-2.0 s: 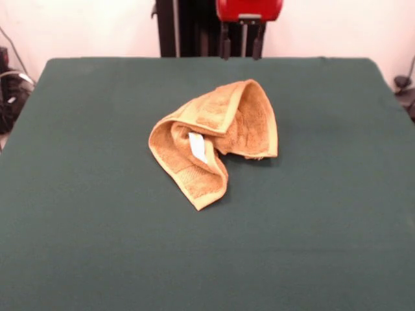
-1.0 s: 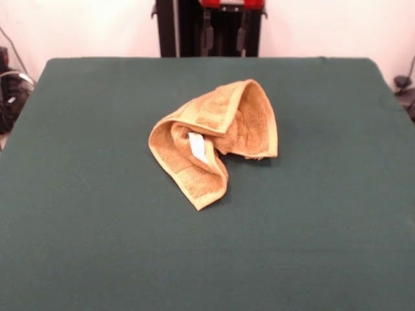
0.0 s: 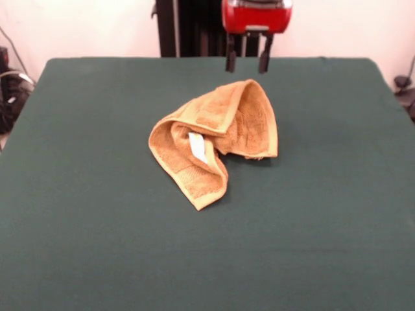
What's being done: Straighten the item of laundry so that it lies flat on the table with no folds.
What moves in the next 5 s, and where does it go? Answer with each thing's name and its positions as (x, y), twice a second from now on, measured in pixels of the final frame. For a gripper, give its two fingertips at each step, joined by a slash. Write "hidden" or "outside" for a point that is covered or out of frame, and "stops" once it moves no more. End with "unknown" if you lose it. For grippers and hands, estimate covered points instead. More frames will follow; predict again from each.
orange towel: (214, 136) (214, 136) (214, 136) (213, 138) (215, 138) (215, 137) (213, 134) (198, 102) (181, 103) (182, 112) (181, 116)
gripper: (260, 67)/(235, 67) (256, 88)/(232, 88) (245, 99)/(222, 98) (242, 107)/(219, 106) (232, 108)/(232, 108) (232, 106)/(232, 106) (217, 77)/(217, 77) (169, 27)/(169, 27) (158, 35)/(158, 35) (164, 58)/(164, 58) (184, 68)/(162, 64)

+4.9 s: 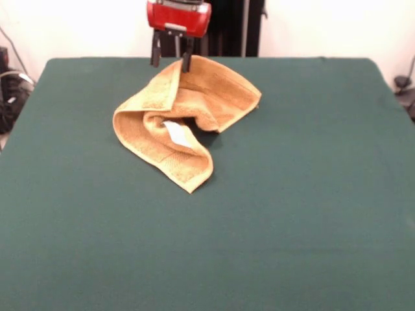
gripper: (178, 65)/(161, 62) (187, 62)/(165, 58) (192, 23)/(168, 19) (230, 5)/(204, 2) (242, 28)/(216, 25) (226, 58)/(201, 55) (224, 78)/(200, 75) (222, 94)/(199, 91) (209, 89)/(185, 86) (181, 63)/(155, 58) (191, 57)/(165, 52)

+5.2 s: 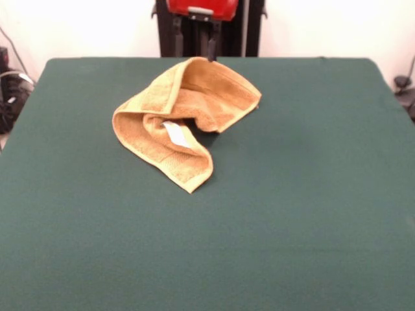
orange towel: (181, 117) (181, 117) (182, 117) (183, 117) (182, 117) (180, 117) (176, 117) (169, 116) (166, 115) stops
gripper: (209, 56)/(184, 52) (214, 66)/(190, 62) (211, 94)/(188, 90) (225, 99)/(203, 96) (226, 93)/(205, 90) (209, 89)/(188, 85) (199, 89)/(178, 86) (178, 85)/(159, 82) (159, 65)/(140, 61) (159, 60)/(139, 56) (174, 61)/(153, 58)

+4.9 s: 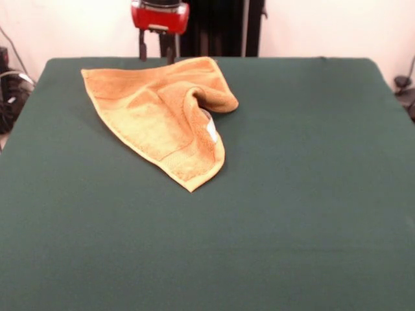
orange towel: (164, 114) (164, 114) (164, 114) (164, 115) (164, 115) (164, 115) (165, 115) (169, 117) (173, 118) (180, 122) (184, 126)
gripper: (169, 60)/(149, 57) (187, 64)/(166, 61) (207, 72)/(187, 70) (211, 91)/(192, 89) (211, 93)/(192, 91) (211, 93)/(192, 90) (213, 93)/(194, 89) (224, 95)/(204, 92) (231, 99)/(211, 96) (247, 106)/(226, 103) (256, 119)/(234, 117)

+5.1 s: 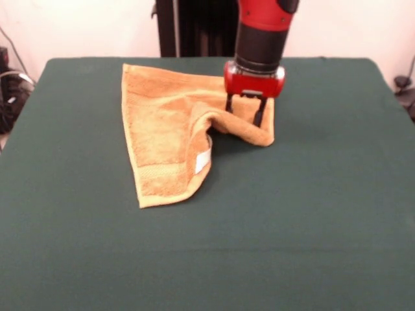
orange towel: (185, 126) (181, 129) (179, 129) (177, 127) (177, 127) (176, 127) (169, 126) (158, 117) (152, 111) stops
gripper: (252, 126)/(231, 123) (248, 133)/(226, 131) (240, 117)/(219, 115) (236, 99)/(216, 97) (235, 100)/(215, 98) (233, 99)/(213, 98) (219, 95)/(199, 95) (193, 84)/(174, 84) (172, 66)/(153, 66) (157, 66)/(138, 65) (154, 75)/(136, 74)

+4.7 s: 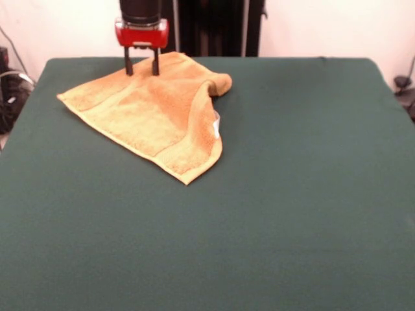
gripper: (155, 72)/(136, 71) (155, 75)/(136, 74) (147, 75)/(147, 75) stops

